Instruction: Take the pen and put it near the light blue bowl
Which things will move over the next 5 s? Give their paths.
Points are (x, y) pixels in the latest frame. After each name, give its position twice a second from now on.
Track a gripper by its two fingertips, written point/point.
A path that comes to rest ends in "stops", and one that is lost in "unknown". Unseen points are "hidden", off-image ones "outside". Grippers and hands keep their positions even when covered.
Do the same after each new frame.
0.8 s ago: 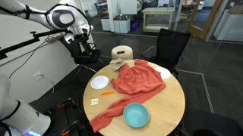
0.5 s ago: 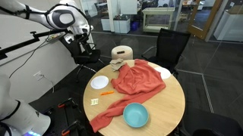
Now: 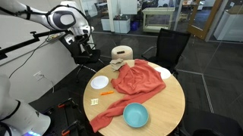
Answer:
orange pen: (107, 93) (107, 93) (107, 93) (107, 93) (107, 93) (107, 93) (107, 93) (107, 91) (107, 88) (107, 85) (105, 90)
gripper: (92, 58)/(89, 54) (95, 66)/(92, 61) (101, 77)/(97, 71) (103, 85)/(101, 78) (105, 89)/(103, 82) (105, 92)/(104, 85) (107, 95)/(107, 88) (109, 95)/(109, 91) (110, 92)/(110, 91) (109, 86)/(109, 84) (106, 88)/(106, 86)

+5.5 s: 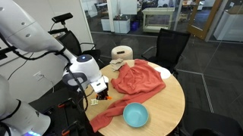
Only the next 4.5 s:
orange pen: (104, 97) (109, 107) (114, 116) (115, 119) (116, 123) (118, 124) (119, 126) stops
gripper: (106, 99)/(107, 96) (111, 112)/(113, 109) (115, 119)/(117, 117) (116, 121)/(118, 119) (116, 126)/(118, 124) (118, 129)/(120, 128) (119, 130)/(121, 128) (121, 131)/(124, 128) (120, 128)/(128, 119) (113, 118)/(122, 107)

